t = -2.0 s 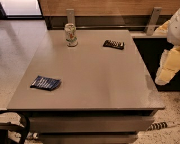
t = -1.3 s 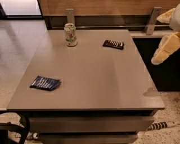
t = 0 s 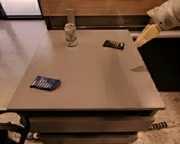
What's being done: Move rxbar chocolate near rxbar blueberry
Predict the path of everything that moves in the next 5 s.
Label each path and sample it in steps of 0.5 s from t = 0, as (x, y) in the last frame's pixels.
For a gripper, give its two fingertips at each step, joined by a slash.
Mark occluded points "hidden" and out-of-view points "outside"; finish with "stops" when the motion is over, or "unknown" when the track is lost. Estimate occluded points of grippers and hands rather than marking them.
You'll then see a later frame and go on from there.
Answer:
robot gripper: (136, 45)/(148, 13) (130, 43)/(142, 16) (124, 44)/(137, 21) (119, 47)/(132, 27) (117, 49)/(129, 31) (114, 52)/(127, 35) (112, 52)/(125, 37) (112, 53)/(125, 38) (112, 51)/(125, 39) (115, 48)/(123, 40) (118, 45)/(120, 42)

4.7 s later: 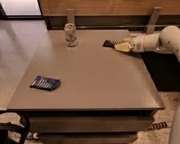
black chocolate rxbar: (113, 45) (112, 44) (112, 44) (111, 40) (111, 37) (112, 32) (114, 29) (113, 32) (109, 40) (98, 51) (87, 62)
robot gripper: (116, 47)/(123, 40) (118, 45)/(119, 42) (118, 45)/(119, 42) (116, 39)/(118, 36) (115, 32)/(116, 30) (117, 26)/(118, 24) (119, 21)/(120, 19) (120, 23)/(120, 20) (116, 31)/(116, 28) (104, 43)/(104, 40) (93, 53)/(93, 50)

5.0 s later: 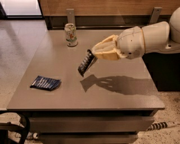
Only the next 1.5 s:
black chocolate rxbar: (87, 62) (83, 68) (82, 70) (89, 76)
robot gripper: (93, 53)/(93, 50) (89, 58)/(89, 55) (87, 59)/(87, 56) (86, 65)/(85, 55)

